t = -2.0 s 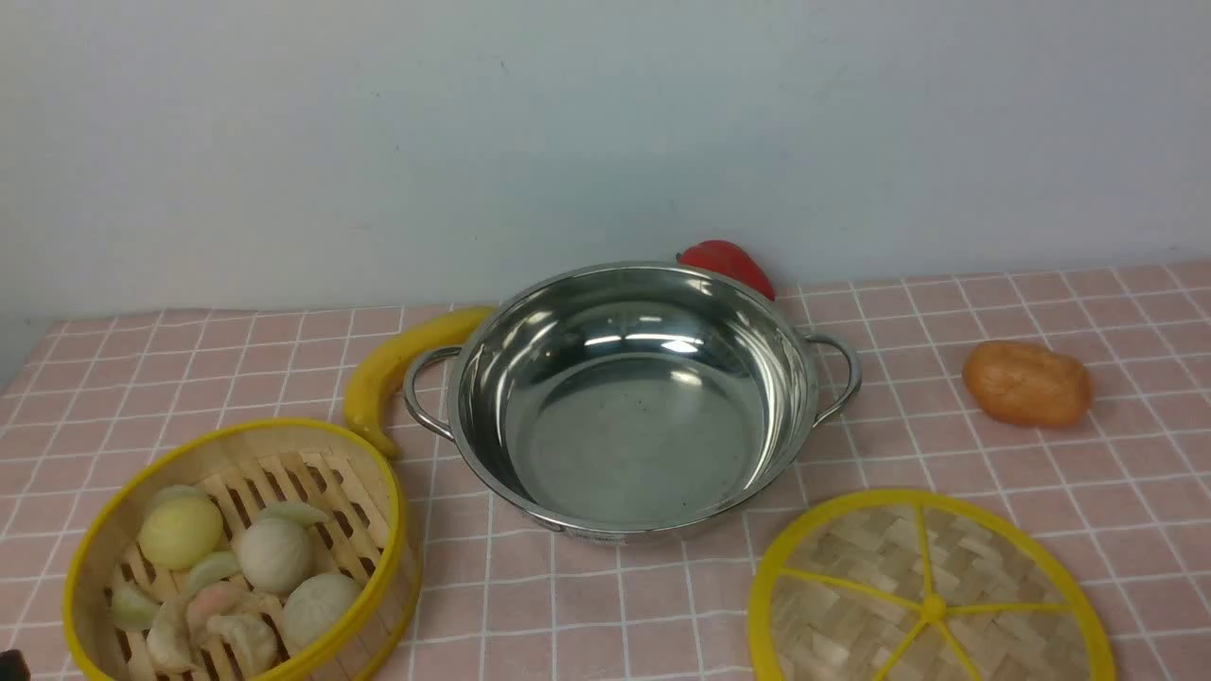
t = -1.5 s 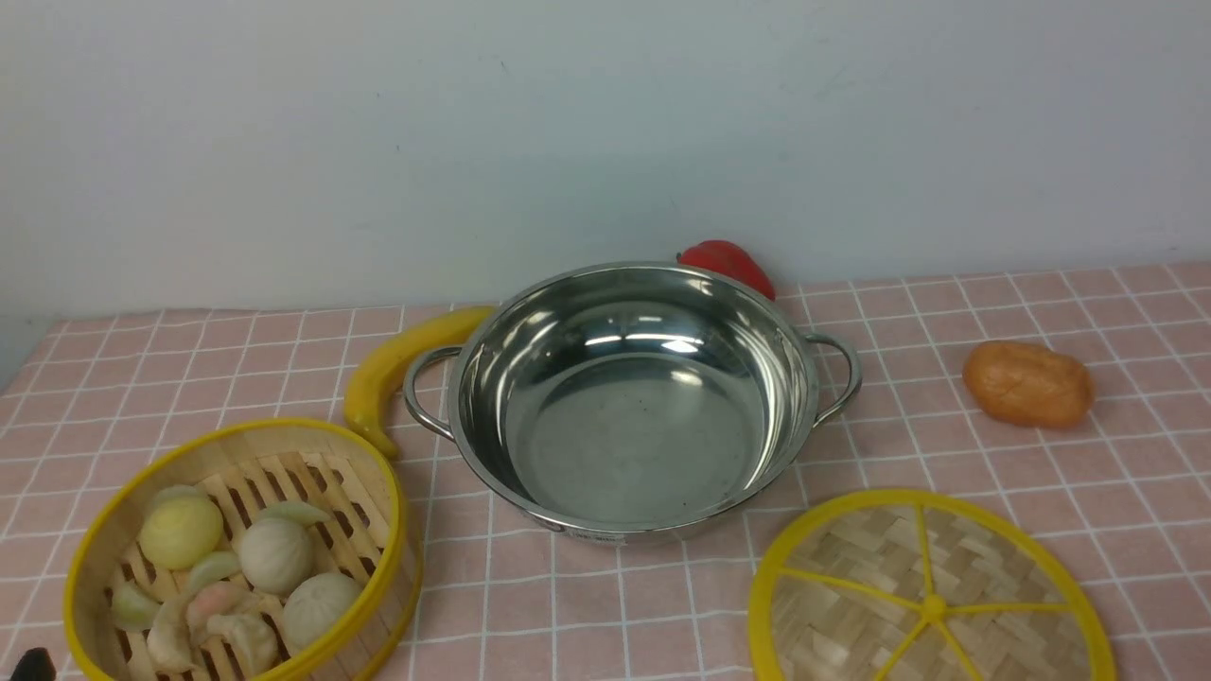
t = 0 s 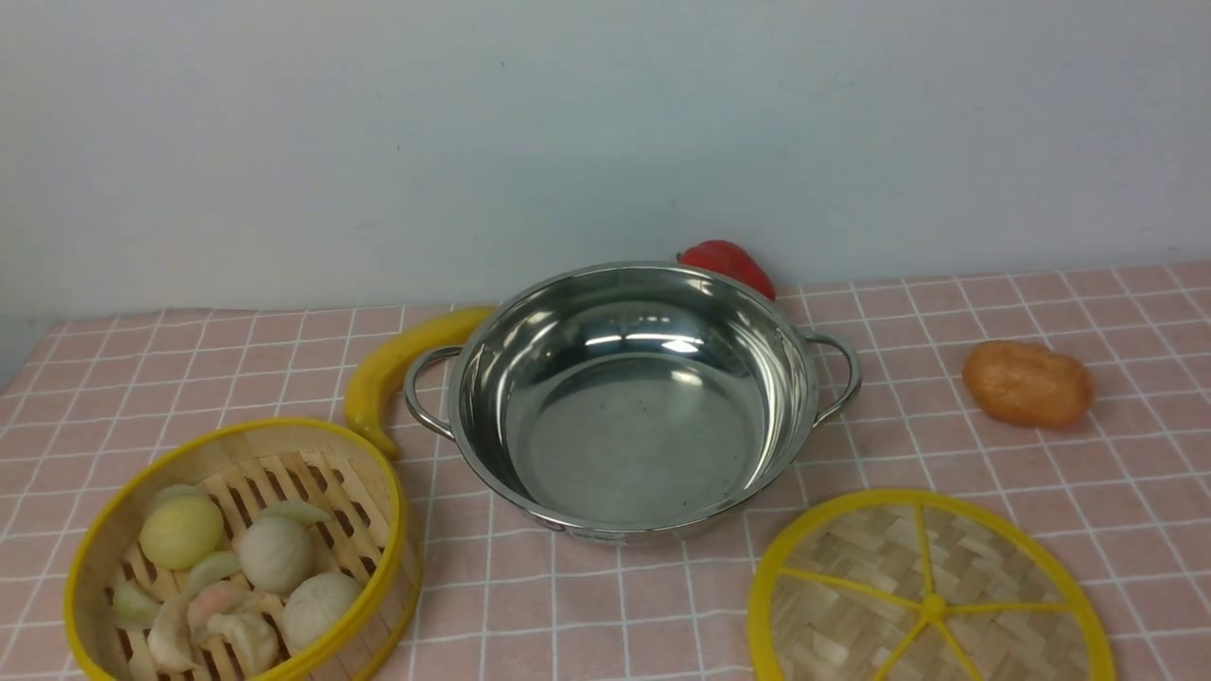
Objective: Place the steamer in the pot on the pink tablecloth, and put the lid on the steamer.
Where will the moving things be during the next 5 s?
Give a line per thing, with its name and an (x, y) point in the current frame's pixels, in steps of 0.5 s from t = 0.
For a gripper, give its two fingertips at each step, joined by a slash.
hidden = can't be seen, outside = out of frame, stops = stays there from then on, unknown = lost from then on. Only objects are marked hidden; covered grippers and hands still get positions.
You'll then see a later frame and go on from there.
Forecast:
bamboo steamer with buns and dumplings: (242, 567) (242, 567) (242, 567) (242, 567) (242, 567) (217, 571) (328, 484) (540, 334) (613, 373) (627, 388) (627, 392)
robot's left gripper: outside outside outside outside (31, 596)/(76, 581) (73, 606)/(82, 603) outside (388, 252)/(396, 253) (493, 337)/(500, 338) (507, 353)/(513, 354) (498, 356)/(528, 360)
robot's right gripper: outside outside (1126, 571)/(1175, 565) (1099, 605)/(1145, 598) (1097, 607)/(1143, 599) (1083, 613)/(1128, 607) (1086, 628)/(1132, 623) (1065, 634)/(1111, 632) stops

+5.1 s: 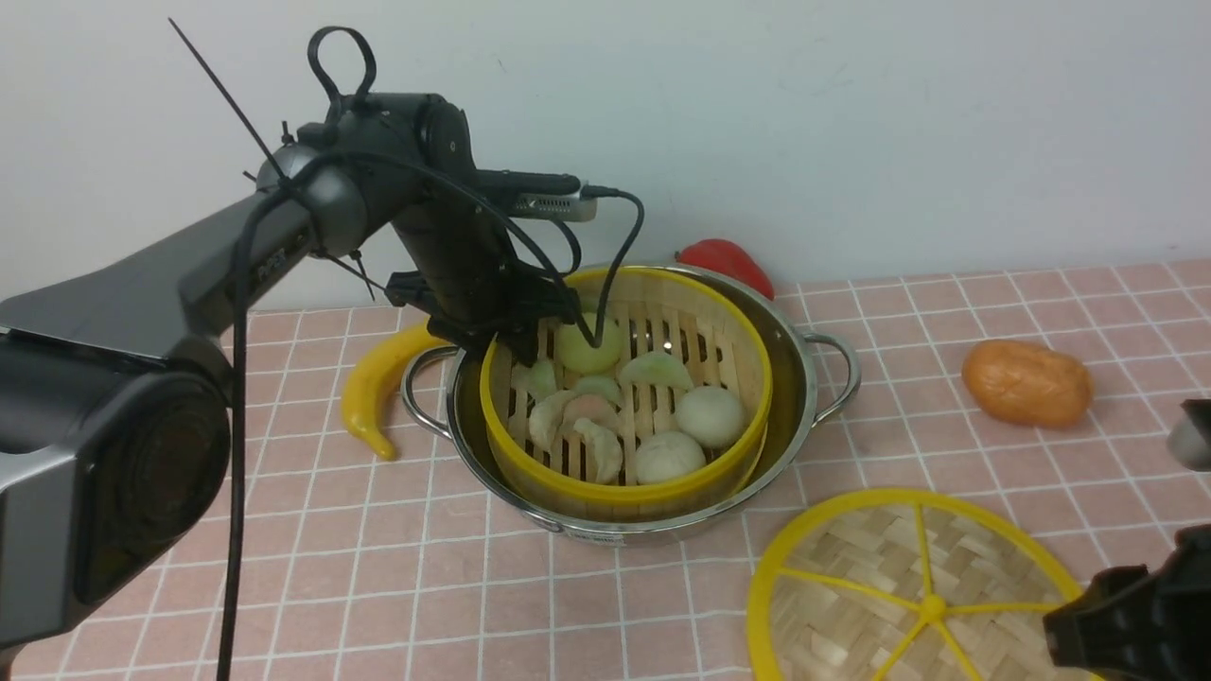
woven bamboo lid with yellow rim: (931, 624) (931, 624) (931, 624) (931, 624) (931, 624) (939, 628) (878, 519) (708, 313) (644, 336) (637, 371) (629, 366)
robot's left gripper: (494, 352)/(533, 357) (443, 109)/(502, 115) outside outside (60, 497)/(60, 497) (60, 487)/(61, 488) (60, 490)/(65, 492) (67, 504)/(75, 508) (71, 513)/(79, 517) stops
robot's right gripper: (1064, 635)/(1109, 633) (1047, 579)/(1091, 575) (904, 476)/(945, 466) (926, 561)/(966, 547) (913, 590)/(951, 576) (933, 618)/(956, 609) (1011, 503)/(1039, 492) (708, 234)/(731, 227) (636, 305)/(657, 297) (636, 334)/(655, 325) (625, 333)/(645, 325)

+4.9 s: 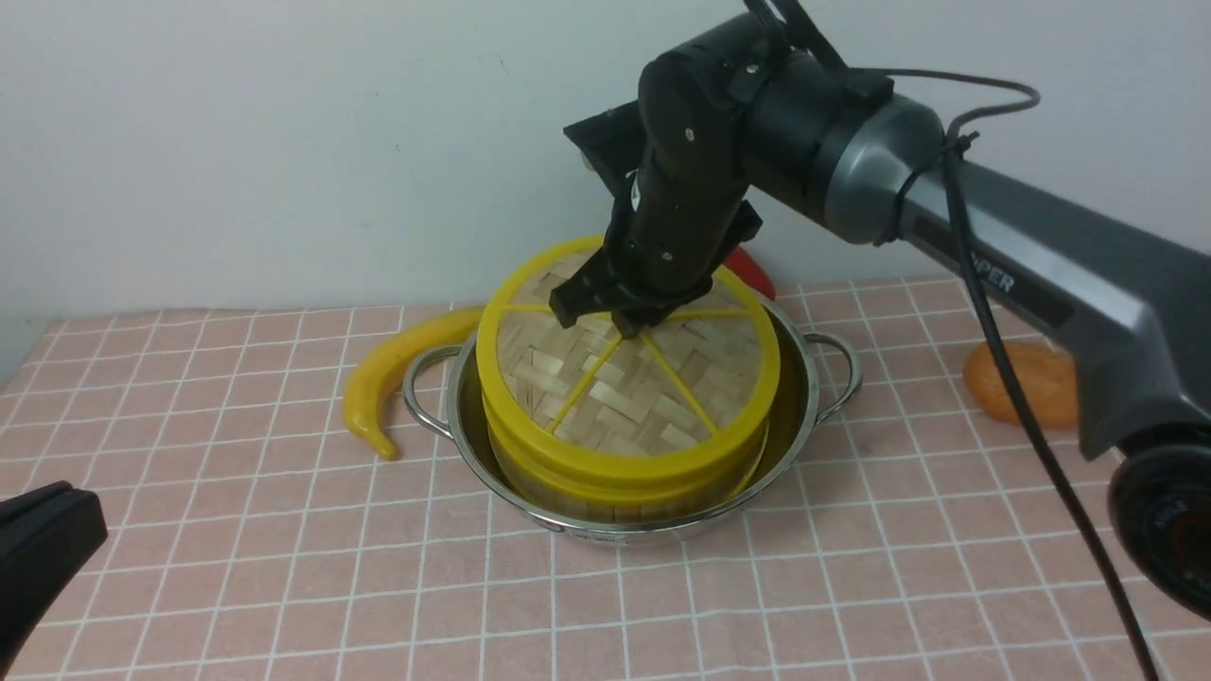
woven bamboo lid with yellow rim: (628, 363) (630, 376) (624, 376) (618, 370) (614, 348) (615, 323) (613, 292) (628, 314) (647, 350) (636, 359) (624, 369)
robot's right gripper: (625, 322)/(644, 314) (621, 337)/(640, 328) (608, 331)/(626, 322) (606, 329)/(625, 320) (606, 313)/(625, 305) (611, 278)/(631, 270) (611, 249)/(631, 241) (640, 263)/(661, 253) (639, 305)/(659, 295) (632, 323)/(651, 313) (617, 327)/(636, 317)

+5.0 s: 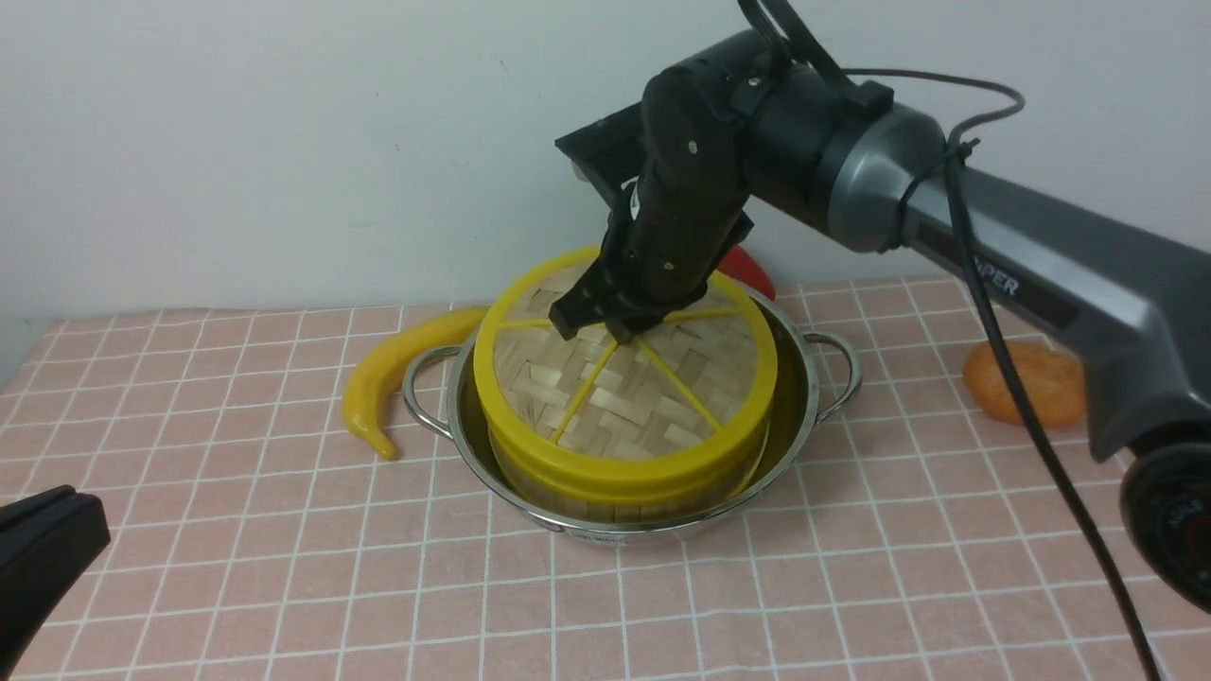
robot's left gripper: (72, 516)/(83, 521) (72, 516)/(83, 521) (72, 516)/(83, 521) (72, 516)/(83, 521) (71, 516)/(84, 522) (69, 517)/(88, 526) (66, 515)/(91, 527) (64, 514)/(96, 529) (60, 512)/(99, 531) stops
robot's right gripper: (617, 327)/(636, 317) (622, 340)/(640, 330) (620, 339)/(639, 329) (669, 11)/outside outside (1144, 364)/(1144, 364) outside outside outside outside outside

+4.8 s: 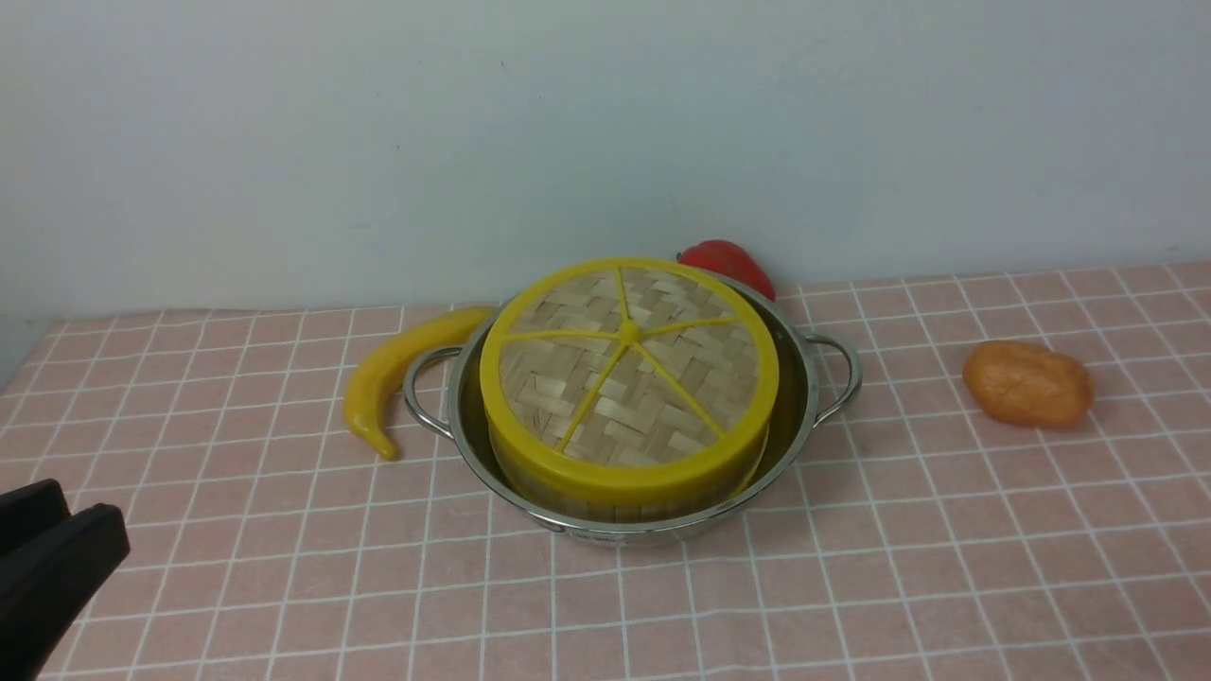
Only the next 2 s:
robot's left gripper: (54, 509)/(106, 533) outside/(58, 534) (31, 676)/(91, 679) stops

